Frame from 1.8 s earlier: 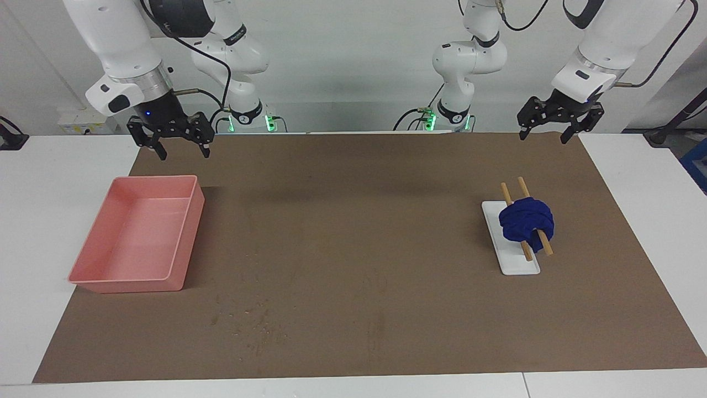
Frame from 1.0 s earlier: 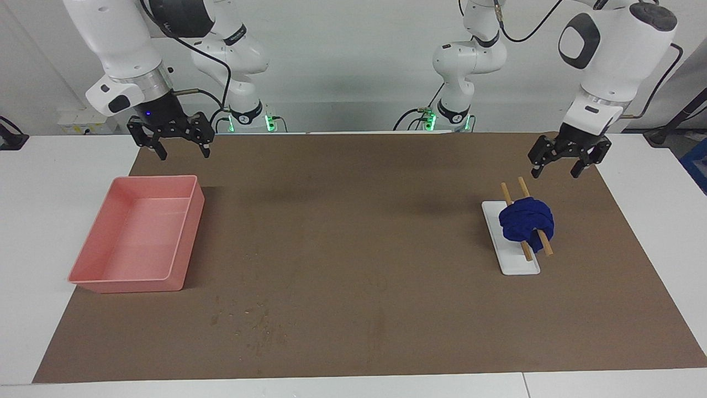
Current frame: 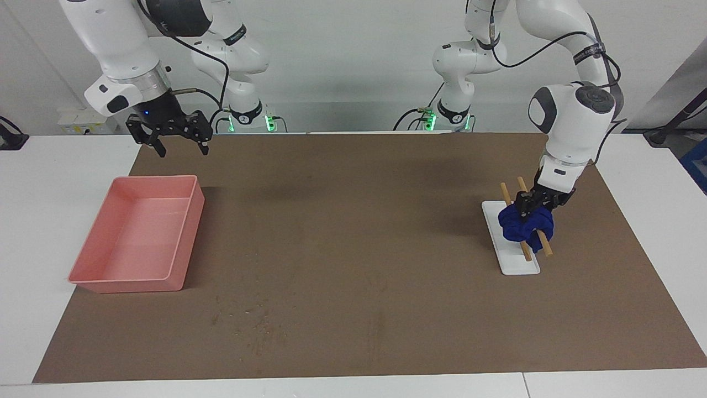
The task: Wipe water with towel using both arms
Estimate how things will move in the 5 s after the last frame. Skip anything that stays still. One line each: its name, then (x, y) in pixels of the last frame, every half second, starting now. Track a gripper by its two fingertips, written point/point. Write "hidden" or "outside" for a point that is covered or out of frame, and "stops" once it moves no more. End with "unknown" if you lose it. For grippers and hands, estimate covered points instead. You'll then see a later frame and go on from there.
blue towel: (526, 223) (513, 216) (482, 207) (388, 193) (346, 184) (329, 179) (327, 180) (326, 181) (328, 181) (330, 182) (326, 190)
robot's left gripper: (525, 220)/(546, 215) (536, 210)/(544, 208) (486, 203)/(490, 200) (399, 191)/(399, 185) (356, 181)/(354, 175) (339, 175)/(337, 169) (338, 177)/(335, 171) (337, 176)/(334, 171) (337, 177)/(334, 172) (336, 178)/(332, 170) (363, 190)/(364, 174)
robot's right gripper: (165, 154)/(204, 152) (165, 154)/(204, 152) (167, 154)/(207, 152) (223, 151)/(254, 151) (297, 161)/(313, 168) (313, 175)/(313, 190) (333, 173)/(339, 188) (323, 187)/(328, 198) (327, 194)/(328, 196) stops

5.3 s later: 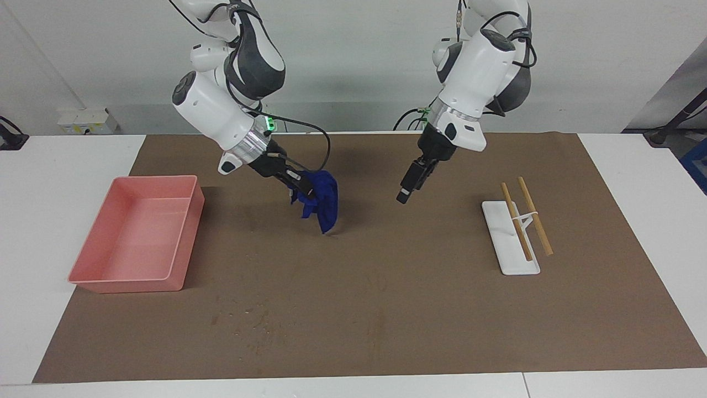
blue towel: (319, 199) (271, 208) (255, 227) (252, 234) (254, 224) (253, 209) (254, 210) (256, 215) (257, 221) (256, 241) (242, 251)
robot's left gripper: (402, 201)/(414, 188) (475, 197)/(509, 194) (527, 165)/(566, 168) (530, 137)/(569, 140) (521, 137)/(560, 140) stops
robot's right gripper: (312, 196)/(315, 197) (263, 202)/(267, 202) (249, 222)/(253, 221) (252, 244)/(256, 243) (247, 234)/(251, 233) (243, 216)/(247, 215) (245, 204)/(248, 204) (254, 211)/(258, 211) (253, 242)/(257, 242) (250, 278)/(254, 277) (229, 282)/(234, 281)

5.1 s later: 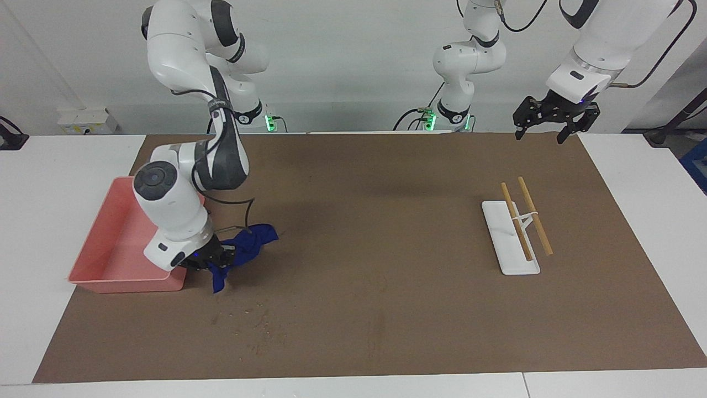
blue towel: (236, 252) (197, 233) (157, 213) (127, 201) (131, 214) (149, 237) stops
robot's right gripper: (215, 271)/(220, 270) (146, 208)/(151, 207) (78, 167)/(84, 165) (110, 199)/(116, 197) (99, 202)/(121, 196) (98, 187)/(143, 177) (137, 133)/(180, 126) (145, 129)/(188, 123) (155, 129)/(198, 122) (144, 132)/(187, 126) (145, 140)/(188, 134)

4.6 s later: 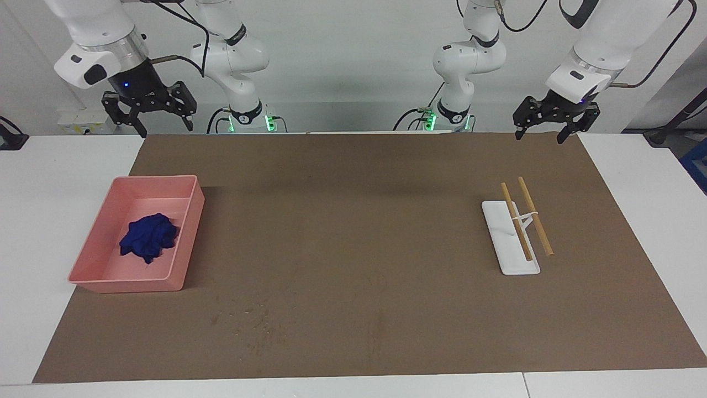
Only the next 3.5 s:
robot's right gripper: (146, 134)/(189, 127) (144, 139)/(187, 134) (144, 139)/(188, 135) (123, 138)/(167, 136) stops

